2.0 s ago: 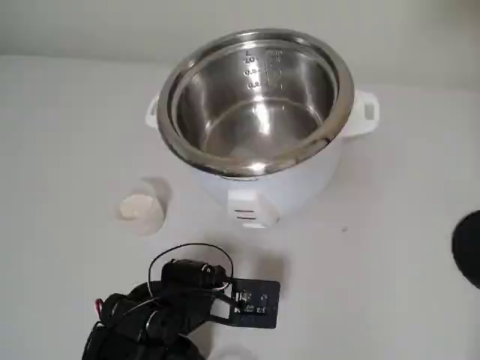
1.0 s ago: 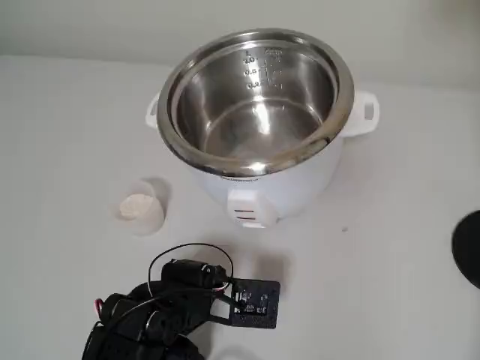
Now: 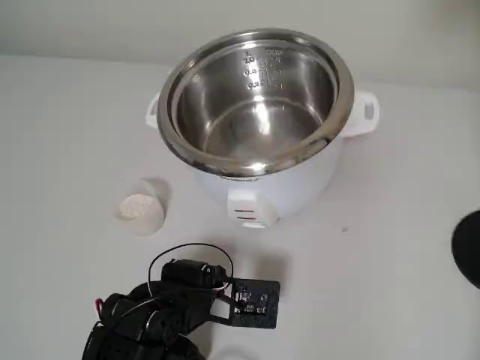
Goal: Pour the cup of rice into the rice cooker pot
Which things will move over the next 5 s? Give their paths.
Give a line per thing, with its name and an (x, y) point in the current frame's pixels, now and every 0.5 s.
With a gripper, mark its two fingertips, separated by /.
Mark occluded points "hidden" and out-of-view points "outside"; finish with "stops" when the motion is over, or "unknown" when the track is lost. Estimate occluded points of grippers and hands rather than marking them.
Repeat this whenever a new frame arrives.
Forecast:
translucent plastic cup: (139, 208) (139, 208) (139, 208) (139, 208) (139, 208) (146, 203) (151, 190) (149, 185) (130, 155) (104, 117) (117, 74)
white rice: (140, 212) (140, 212) (140, 212) (140, 212) hidden hidden (153, 192) (149, 190) (132, 162) (106, 126) (119, 83)
black robot gripper: (220, 282)/(221, 272) (215, 284)/(208, 270) (198, 222)/(121, 229) (186, 215)/(102, 239) (186, 210)/(110, 229) (179, 194)/(116, 215) (178, 186)/(125, 204) (174, 184)/(125, 201) (157, 147)/(106, 164) (135, 121)/(72, 134) (152, 82)/(75, 67)

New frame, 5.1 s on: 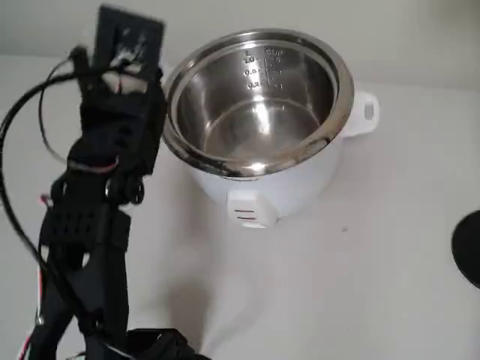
translucent plastic cup: (122, 65) (166, 51) (198, 48) (220, 43) (217, 25) (203, 9) (197, 3) (202, 8) (224, 23) (212, 14) (77, 42)
white rice: (124, 74) (165, 60) (200, 57) (230, 65) (250, 89) (266, 126) stops
black robot gripper: (157, 73)/(78, 52) (185, 73)/(132, 20) (196, 74)/(177, 5) (204, 70)/(205, 5) (198, 52)/(206, 0) (185, 34)/(193, 0) (178, 27)/(188, 0) (180, 31)/(197, 0) (194, 41)/(222, 0) (189, 40)/(200, 0) (94, 70)/(49, 13)

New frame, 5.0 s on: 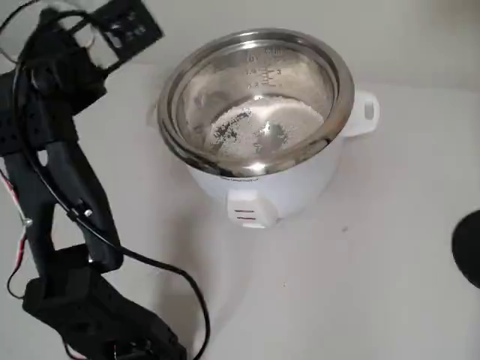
translucent plastic cup: (77, 42) (40, 92) (85, 149) (129, 179) (140, 183) (141, 181) stops
black robot gripper: (94, 70)/(49, 13) (59, 117)/(13, 96) (111, 169)/(54, 152) (156, 188)/(100, 182) (166, 184)/(113, 191) (164, 167)/(108, 199) (160, 161)/(100, 199) (147, 148)/(79, 188) (149, 138)/(61, 165) (181, 174)/(110, 162) (201, 233)/(188, 201)

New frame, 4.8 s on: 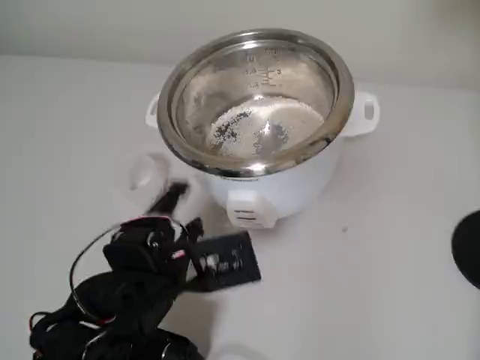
black robot gripper: (197, 223)/(181, 187) (207, 247)/(198, 221) (216, 270)/(216, 256) (218, 274)/(219, 263) stops

